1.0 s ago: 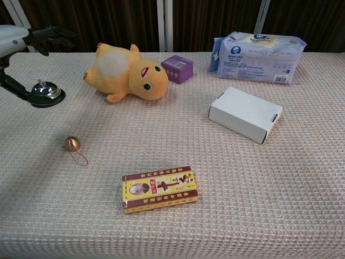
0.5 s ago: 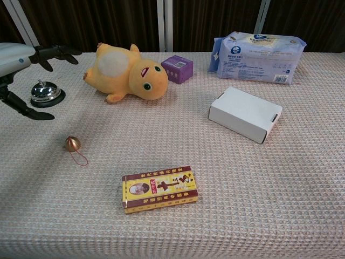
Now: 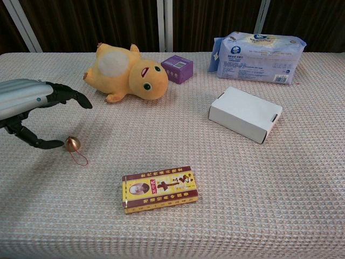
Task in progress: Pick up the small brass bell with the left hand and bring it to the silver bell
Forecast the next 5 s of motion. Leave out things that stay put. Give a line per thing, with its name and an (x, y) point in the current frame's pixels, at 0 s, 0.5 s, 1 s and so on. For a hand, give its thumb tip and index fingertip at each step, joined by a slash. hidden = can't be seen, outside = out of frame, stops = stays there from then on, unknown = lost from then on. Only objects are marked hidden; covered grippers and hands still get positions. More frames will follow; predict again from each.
small brass bell with red string: (72, 144) (72, 144) (72, 144) (72, 144) (72, 144) (73, 144) (73, 141) (70, 122) (64, 93) (60, 97) (59, 100)
left robot hand: (64, 144)/(91, 107) (68, 138)/(83, 123) (67, 141)/(77, 132) (68, 138)/(72, 134) (68, 138)/(71, 135) (68, 139)/(71, 137) (68, 135)/(70, 133) (66, 116)/(68, 113) (59, 86)/(60, 83) (55, 92)/(56, 89) (53, 95)/(55, 92)

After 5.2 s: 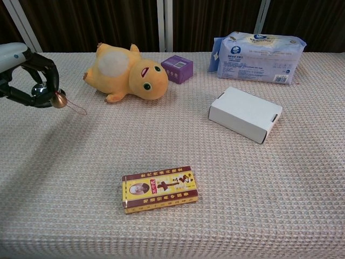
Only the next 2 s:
small brass bell with red string: (59, 100) (66, 102) (68, 120) (72, 133) (72, 133)
left robot hand: (53, 95)/(55, 92) (60, 95)/(62, 92) (63, 114)/(66, 111) (68, 127)/(70, 124) (66, 124)/(69, 124)

